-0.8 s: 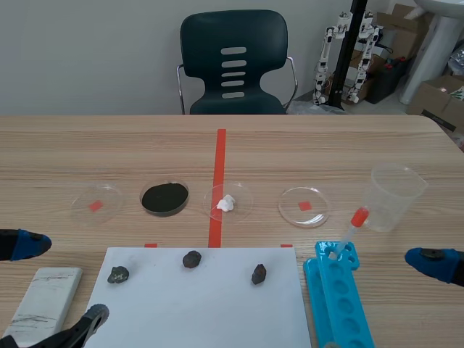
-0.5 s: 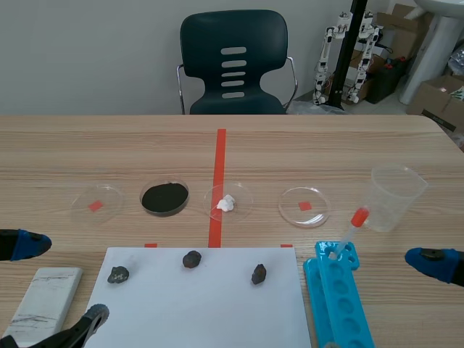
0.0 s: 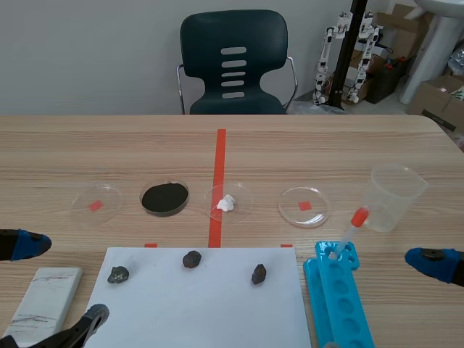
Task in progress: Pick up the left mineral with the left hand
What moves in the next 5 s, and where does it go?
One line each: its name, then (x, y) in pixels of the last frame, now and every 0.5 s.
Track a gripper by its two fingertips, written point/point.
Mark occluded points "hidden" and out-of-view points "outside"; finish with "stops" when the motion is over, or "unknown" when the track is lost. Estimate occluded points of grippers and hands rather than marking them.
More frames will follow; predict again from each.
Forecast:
robot's left gripper: (47, 250)/(97, 304) (36, 263)/(89, 310) (76, 266)/(137, 282) (93, 261)/(151, 266) (94, 270)/(149, 270) (103, 274)/(135, 274) (111, 273)/(127, 273) (115, 269)/(126, 269) (115, 269)/(126, 269) (116, 267)/(127, 267) (120, 202)/(132, 204)

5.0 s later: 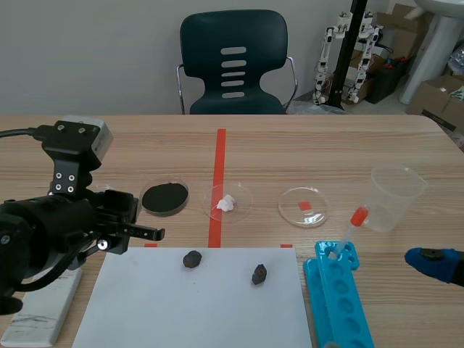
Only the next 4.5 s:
dark greenish-gray mineral: hidden (106, 167) (96, 189) (96, 188) (96, 188) (96, 188) (96, 188) (97, 190) (98, 193) (98, 194)
robot's left gripper: (120, 202)/(132, 204) (97, 164)/(111, 171) (87, 186)/(101, 194) (87, 185)/(101, 193) (87, 185)/(101, 193) (87, 185)/(101, 193) (87, 185)/(101, 193) (87, 187)/(101, 196) (88, 191)/(102, 199) (88, 191)/(102, 199)

